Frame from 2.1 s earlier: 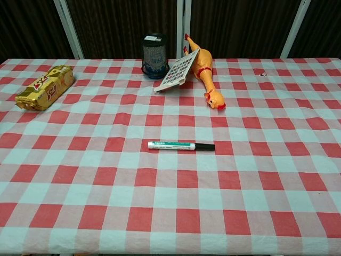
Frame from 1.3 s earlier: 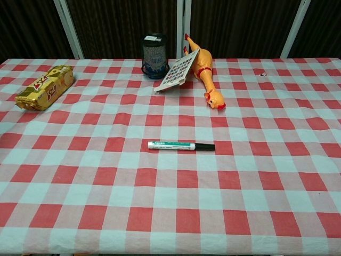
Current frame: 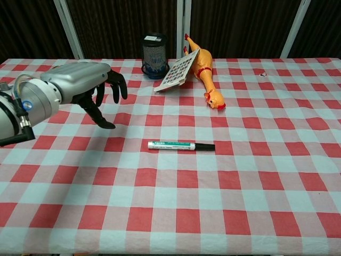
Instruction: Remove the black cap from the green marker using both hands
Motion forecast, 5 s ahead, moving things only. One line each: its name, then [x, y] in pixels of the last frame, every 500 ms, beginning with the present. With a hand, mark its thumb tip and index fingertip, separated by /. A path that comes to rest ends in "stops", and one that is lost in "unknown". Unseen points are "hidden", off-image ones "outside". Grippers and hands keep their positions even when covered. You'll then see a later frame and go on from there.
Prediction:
green and white marker: [174, 146] [174, 146] [174, 146] [174, 146] [174, 145] [174, 144] [174, 144] [177, 129] [182, 105] [193, 94] [196, 92]
black marker cap: [205, 147] [205, 147] [205, 147] [205, 147] [205, 147] [205, 147] [205, 147] [209, 131] [216, 105] [228, 95] [230, 91]
left robot hand: [113, 127]/[125, 98] [132, 141]/[142, 115] [148, 149]/[154, 128] [158, 151]/[162, 134] [157, 151]/[160, 136] [153, 150]/[156, 139] [153, 149]/[156, 138] [156, 134]/[158, 123] [161, 111]/[161, 100] [172, 101]/[172, 90] [174, 98]/[174, 87]
right robot hand: outside outside outside outside outside outside outside outside outside [285, 95]/[274, 64] [243, 106]/[233, 78]

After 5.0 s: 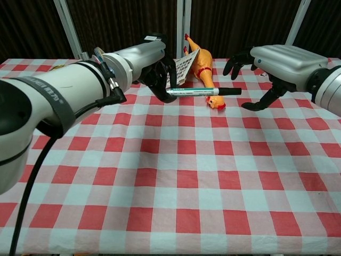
green and white marker: [196, 92] [196, 92] [192, 96] [191, 99] [191, 100] [192, 99] [187, 98] [177, 98] [169, 97] [162, 98] [144, 106]
black marker cap: [230, 91] [231, 92] [226, 96] [225, 99] [225, 100] [226, 97] [226, 92] [228, 98] [226, 112] [217, 126] [213, 128]
left robot hand: [174, 98]/[174, 87] [175, 99]/[174, 87] [172, 102]/[171, 91] [171, 105]/[170, 94] [171, 106]/[170, 95] [172, 106]/[170, 95] [166, 103]/[165, 93] [156, 101]/[155, 91] [148, 101]/[147, 91] [142, 102]/[141, 92] [124, 110]/[123, 100]
right robot hand: [243, 106]/[233, 78] [231, 104]/[223, 81] [227, 105]/[222, 86] [223, 106]/[221, 91] [221, 106]/[222, 95] [220, 104]/[224, 95] [222, 99]/[233, 92] [227, 104]/[241, 99] [231, 115]/[242, 108] [248, 115]/[253, 102] [309, 81]/[313, 65]

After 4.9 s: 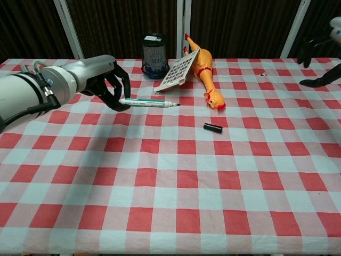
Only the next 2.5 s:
green and white marker: [148, 103] [126, 119] [122, 127] [125, 130] stops
left robot hand: [128, 107]/[127, 97] [108, 122]/[108, 113] [103, 129]/[103, 119] [97, 117]/[102, 103] [74, 86]/[78, 66] outside
right robot hand: [302, 83]/[306, 67] [337, 74]/[340, 59] [334, 75]/[340, 60] [334, 74]/[340, 59] outside outside

